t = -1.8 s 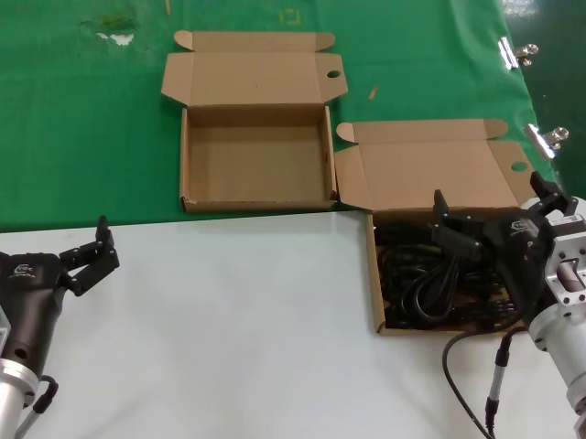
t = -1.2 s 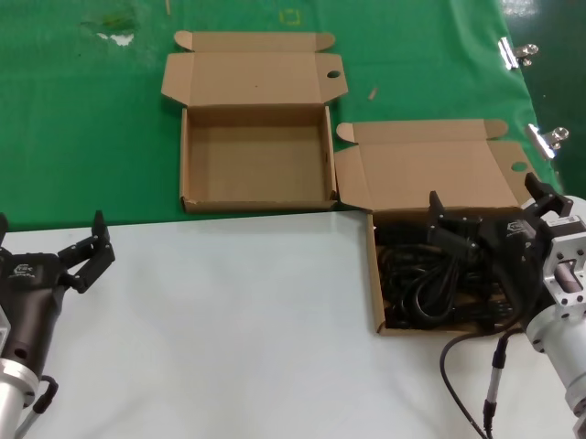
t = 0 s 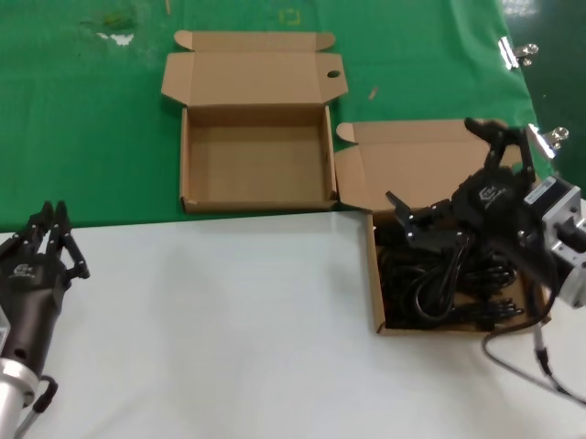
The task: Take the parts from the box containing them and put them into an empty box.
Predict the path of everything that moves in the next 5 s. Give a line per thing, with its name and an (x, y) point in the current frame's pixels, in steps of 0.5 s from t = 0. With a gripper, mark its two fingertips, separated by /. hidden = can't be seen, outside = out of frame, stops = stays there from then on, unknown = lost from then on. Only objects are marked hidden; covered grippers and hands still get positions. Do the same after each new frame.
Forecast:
bundled black power cord: (442, 276) (442, 276) (442, 276) (442, 276) (442, 276) (442, 276) (443, 275) (444, 275) (445, 274) (431, 258) (393, 221)
robot's right gripper: (392, 195)/(467, 124) (411, 219)/(435, 114) (450, 276)/(413, 190) (482, 291)/(426, 233) (493, 311)/(436, 261) (492, 312)/(438, 263) (481, 311)/(440, 272) (464, 302)/(442, 282) (446, 302)/(437, 293) (454, 275)/(449, 270) (431, 224)/(427, 216)

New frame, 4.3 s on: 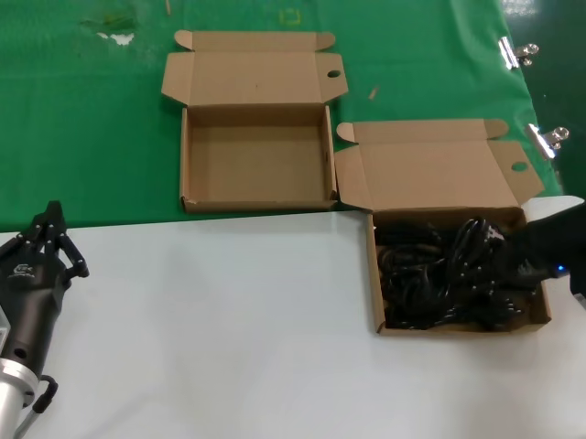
bundled black power cord: (446, 273) (408, 236) (371, 199) (334, 167) (301, 157) (269, 148) (253, 147) (250, 154) (247, 162) stops
robot's right gripper: (449, 290)/(444, 284) (446, 242)/(441, 236) (394, 197)/(390, 189) (331, 172)/(327, 164) (289, 151)/(285, 144) (256, 151)/(253, 144) (246, 154)/(243, 148) (241, 164)/(237, 157) (254, 166)/(247, 153) (264, 170)/(245, 135) (293, 146)/(271, 84)

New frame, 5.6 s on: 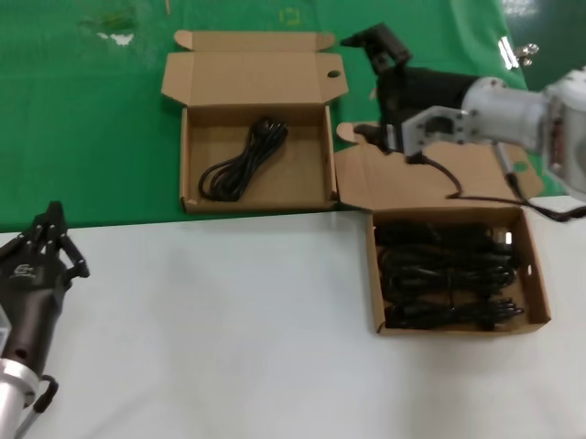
robot's left gripper: (51, 203)/(57, 203) (50, 203)/(57, 203) (45, 204)/(62, 204) (27, 206)/(77, 206) (4, 214)/(95, 213) outside/(100, 217) stops
robot's right gripper: (355, 130)/(343, 49) (406, 146)/(401, 63) (388, 158)/(397, 73) (369, 173)/(402, 90) (367, 182)/(424, 110) (385, 187)/(462, 135) (424, 191)/(515, 166) (436, 193)/(529, 174) stops

